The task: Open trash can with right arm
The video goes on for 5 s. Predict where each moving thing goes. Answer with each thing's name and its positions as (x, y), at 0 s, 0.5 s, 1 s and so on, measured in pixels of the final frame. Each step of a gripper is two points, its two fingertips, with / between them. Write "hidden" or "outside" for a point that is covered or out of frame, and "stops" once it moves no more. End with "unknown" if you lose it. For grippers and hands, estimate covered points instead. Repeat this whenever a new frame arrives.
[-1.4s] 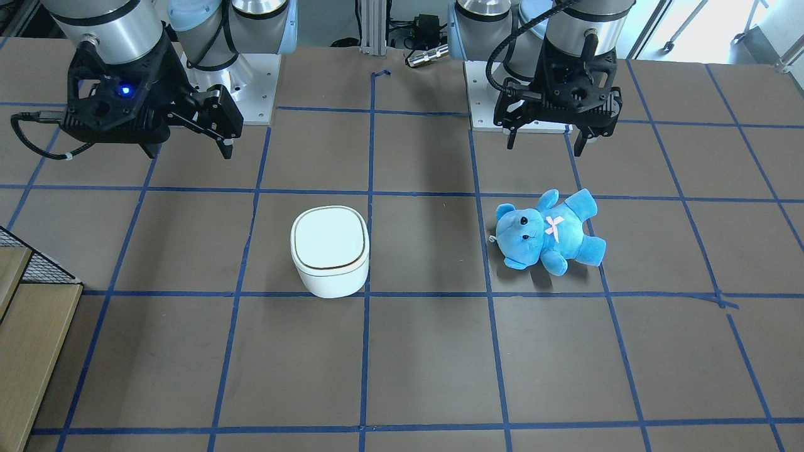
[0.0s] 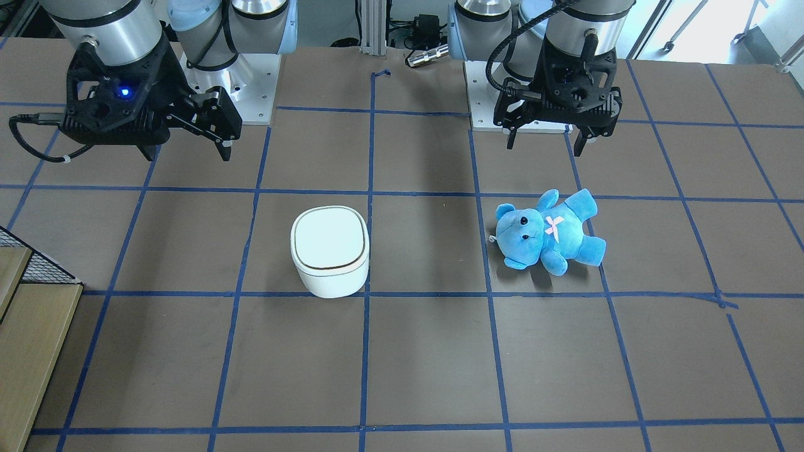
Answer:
robot's right gripper: (224, 155)/(156, 154) (223, 155)/(155, 153) (223, 155)/(155, 153) (223, 155)/(155, 153) (223, 155)/(155, 153) (224, 155)/(155, 153) (223, 154)/(155, 153) (223, 155)/(162, 154) (208, 157)/(201, 157) (220, 168)/(219, 168) (245, 187)/(245, 187)

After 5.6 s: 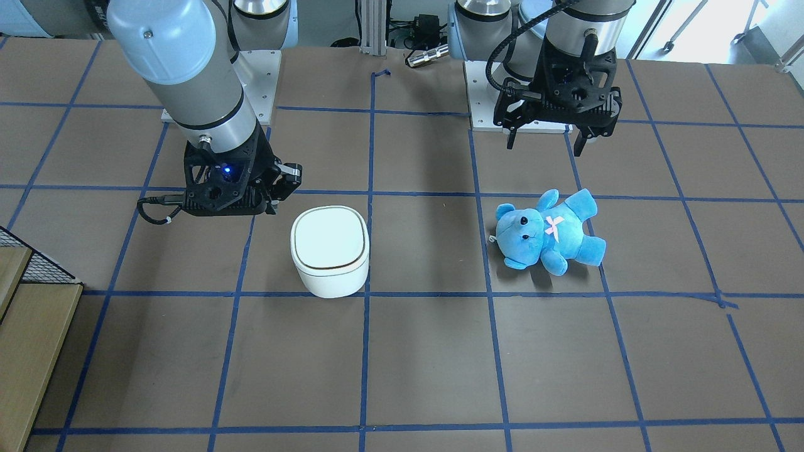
robot's right gripper: (270, 208)/(270, 208) (279, 221)/(279, 221) (286, 231)/(286, 231) (289, 236)/(289, 236) (291, 235)/(291, 235) (300, 236)/(300, 236) (300, 235)/(300, 235) (301, 234)/(301, 234) (301, 236)/(301, 236) (294, 220)/(294, 220) (280, 187)/(279, 187)

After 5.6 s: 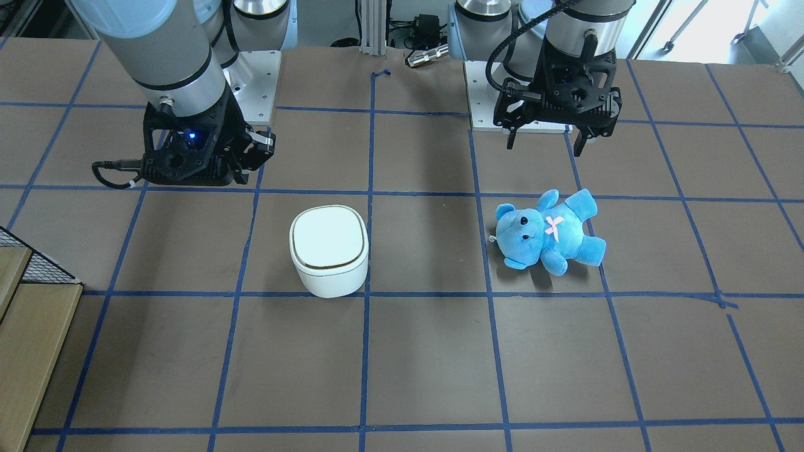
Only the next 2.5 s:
robot's right gripper: (242, 177)/(242, 177) (209, 169)/(209, 169) (206, 162)/(176, 160) (217, 149)/(150, 148) stops

